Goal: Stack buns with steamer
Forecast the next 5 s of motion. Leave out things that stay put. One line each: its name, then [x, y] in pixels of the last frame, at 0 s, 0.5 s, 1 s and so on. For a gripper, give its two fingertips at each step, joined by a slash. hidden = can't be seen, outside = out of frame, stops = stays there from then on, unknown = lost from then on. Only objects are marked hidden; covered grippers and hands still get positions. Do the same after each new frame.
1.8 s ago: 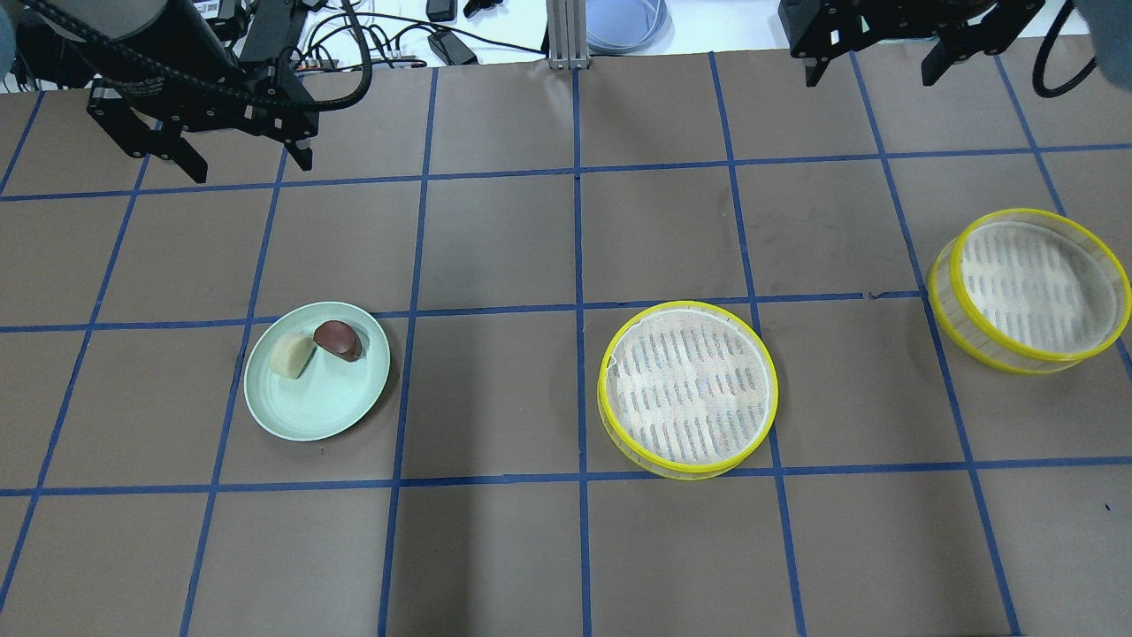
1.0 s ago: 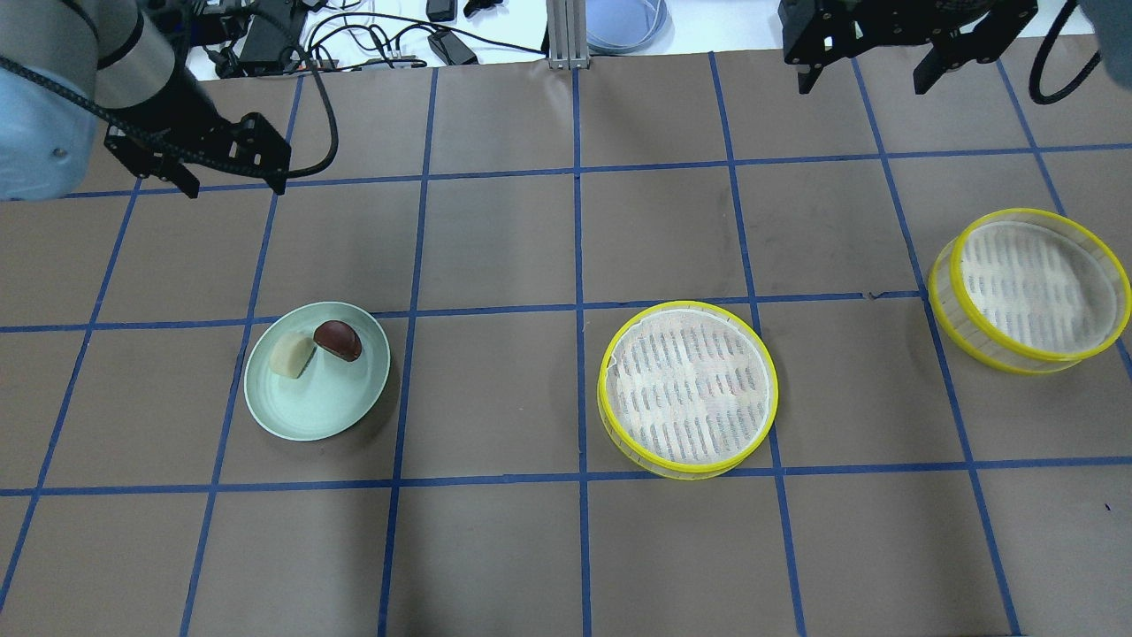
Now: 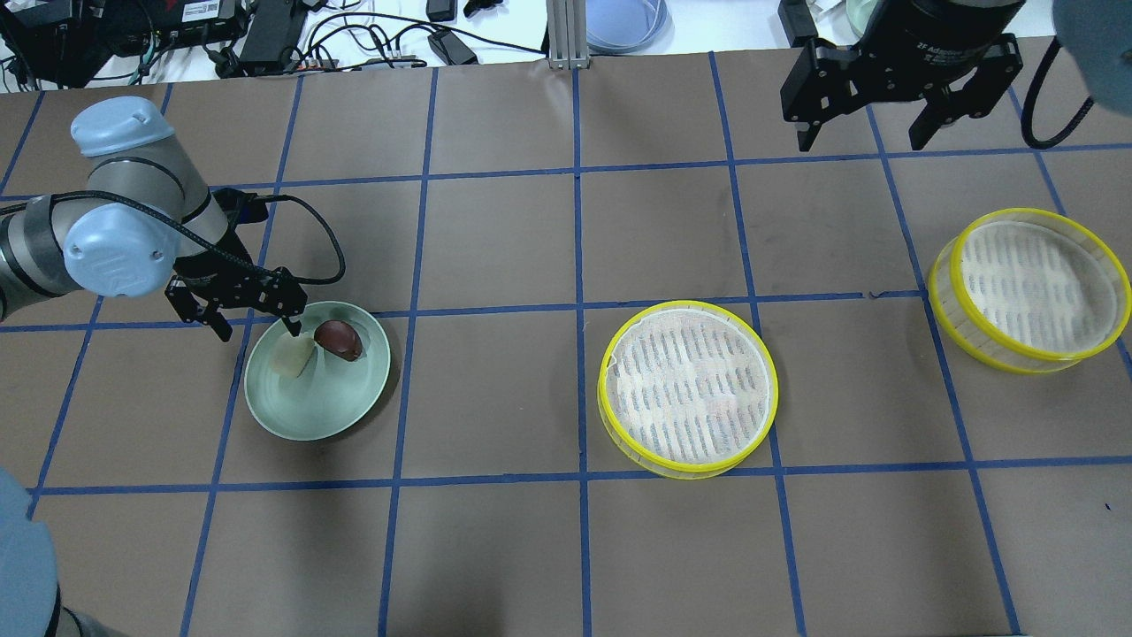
white bun: [292, 356] [292, 356] [291, 356] [290, 356] [291, 345] [334, 291] [547, 297] [619, 342] [640, 372] stops
yellow-rimmed steamer basket: [1029, 290] [1029, 290] [1029, 290] [1029, 290] [1029, 290] [1029, 290] [1055, 298] [1018, 279] [939, 268] [813, 280] [722, 305]
robot's left gripper: [233, 337]/[296, 332] [244, 351]/[305, 345] [256, 357]/[308, 352] [263, 355]/[306, 351] [279, 342]/[284, 342] [321, 291]/[324, 290] [540, 287]/[545, 287] [645, 333]/[654, 331] [614, 342]/[678, 327] [483, 252]/[556, 242] [340, 227]/[408, 218]
robot's right gripper: [805, 143]/[907, 143] [808, 173]/[907, 171] [931, 191]/[1019, 188] [1086, 226]/outside [1092, 275]/outside [1095, 286]/[1120, 280] [1126, 279]/outside [1126, 257]/outside [1023, 246]/[1031, 246] [910, 261]/[918, 260] [788, 290]/[795, 290]

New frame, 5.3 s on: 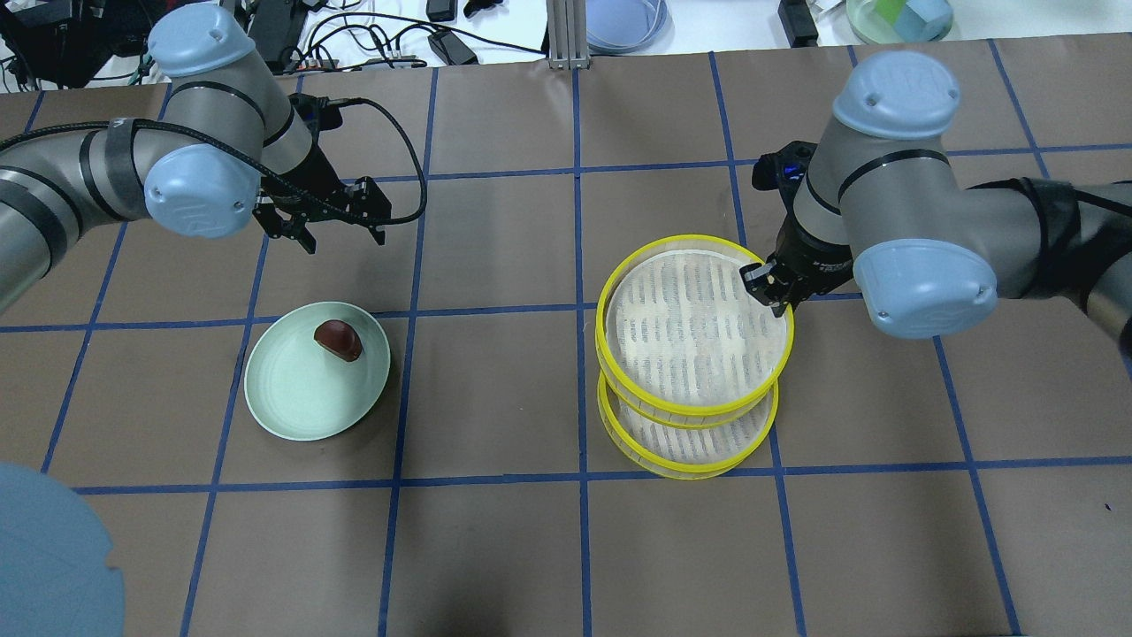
brown bun: [338, 340] [338, 340] [338, 340] [338, 340] [340, 340] [341, 339] [334, 331] [324, 313] [306, 285] [325, 272] [430, 291]
yellow-rimmed steamer basket: [693, 329] [701, 353] [700, 359] [698, 366] [697, 367] [697, 364] [697, 363] [697, 368] [699, 379] stops
robot's left gripper: [317, 248]/[381, 240] [301, 289]/[361, 276] [312, 330]/[370, 313] [313, 347]/[372, 329] [319, 349]/[367, 335] [339, 342]/[347, 340] [335, 337]/[340, 336] [325, 315]/[330, 314] [305, 289]/[310, 287] [303, 268]/[309, 267] [423, 294]/[430, 291]
robot's right gripper: [775, 310]/[782, 308] [782, 331]/[789, 330] [781, 337]/[788, 336] [779, 344]/[786, 343] [777, 348]/[784, 346] [777, 342]/[784, 340] [777, 339]/[784, 338] [777, 344]/[784, 342] [774, 355]/[795, 351] [758, 344]/[825, 329] [773, 227]/[857, 210]

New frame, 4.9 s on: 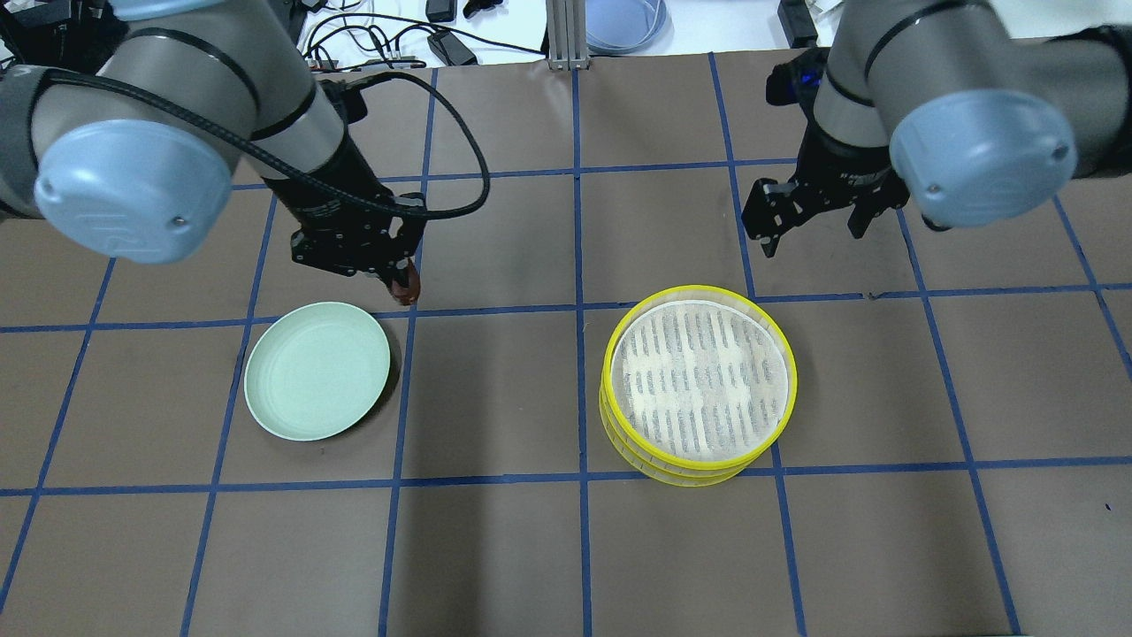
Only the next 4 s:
brown bun: [402, 281] [553, 329] [637, 331] [663, 335] [669, 341] [675, 347] stops
robot's left gripper: [396, 284]/[402, 282] [559, 330]/[566, 328] [643, 334]/[649, 331] [632, 332]/[675, 313] [563, 299]/[638, 271] [406, 234]/[492, 214] [248, 172]/[349, 166] [219, 178]/[314, 162] [222, 190]/[316, 174]
robot's right gripper: [768, 252]/[848, 235] [798, 148]/[900, 140] [802, 160]/[905, 154] [800, 166]/[903, 161] [796, 157]/[898, 155] [788, 155]/[890, 158] [788, 157]/[889, 159] [788, 158]/[889, 160] [785, 169]/[885, 171]

